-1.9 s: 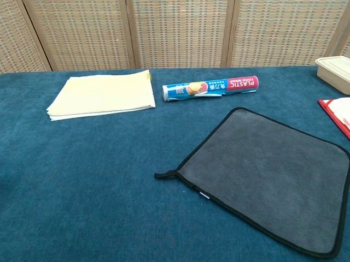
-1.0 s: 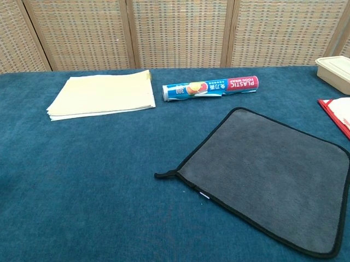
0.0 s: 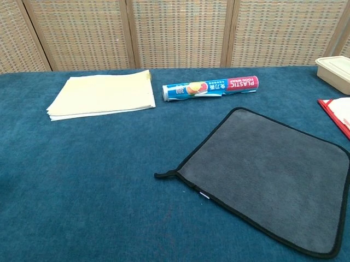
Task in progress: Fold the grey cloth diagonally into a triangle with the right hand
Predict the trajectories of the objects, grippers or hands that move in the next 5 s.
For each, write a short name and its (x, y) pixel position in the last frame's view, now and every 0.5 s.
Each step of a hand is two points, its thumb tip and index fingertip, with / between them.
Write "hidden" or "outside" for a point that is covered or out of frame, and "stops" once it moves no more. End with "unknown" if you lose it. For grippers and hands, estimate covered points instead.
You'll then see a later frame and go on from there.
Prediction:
right robot hand: outside outside (349, 257)/(330, 175) (349, 261)/(311, 178) (334, 261)/(290, 185) (323, 261)/(281, 190) (320, 261)/(283, 189) (319, 261)/(284, 190) (317, 258)/(284, 191) (317, 252)/(285, 191) (314, 239)/(293, 201)

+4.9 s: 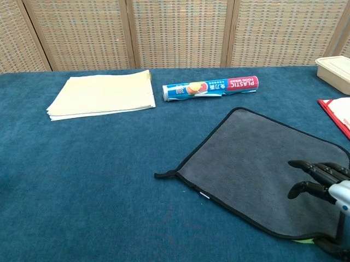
grey and green cloth: (275, 174) (275, 174) (275, 174) (275, 173) (274, 173) (273, 171) (271, 165) (269, 160) (267, 156) (265, 152) (263, 149)
right robot hand: (314, 240)/(289, 198) (314, 235)/(308, 216) (313, 235)/(314, 223) (313, 232)/(316, 223) (314, 228)/(318, 221) (309, 211)/(311, 206) (295, 179)/(296, 173) (283, 148)/(284, 144) (270, 134)/(271, 129) (264, 118)/(265, 114) (265, 115)/(266, 111)

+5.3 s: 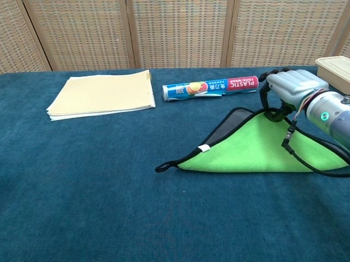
grey and green cloth: (262, 147) (260, 145) (258, 143) stops
right robot hand: (266, 114)/(267, 110) (256, 110)/(258, 106) (250, 106)/(252, 103) (250, 105)/(252, 102) (252, 106)/(253, 103) (252, 107)/(253, 104) (252, 108)/(251, 102) (251, 108)/(249, 100) (255, 111)/(248, 97) (264, 115)/(252, 87) (278, 120)/(261, 81)

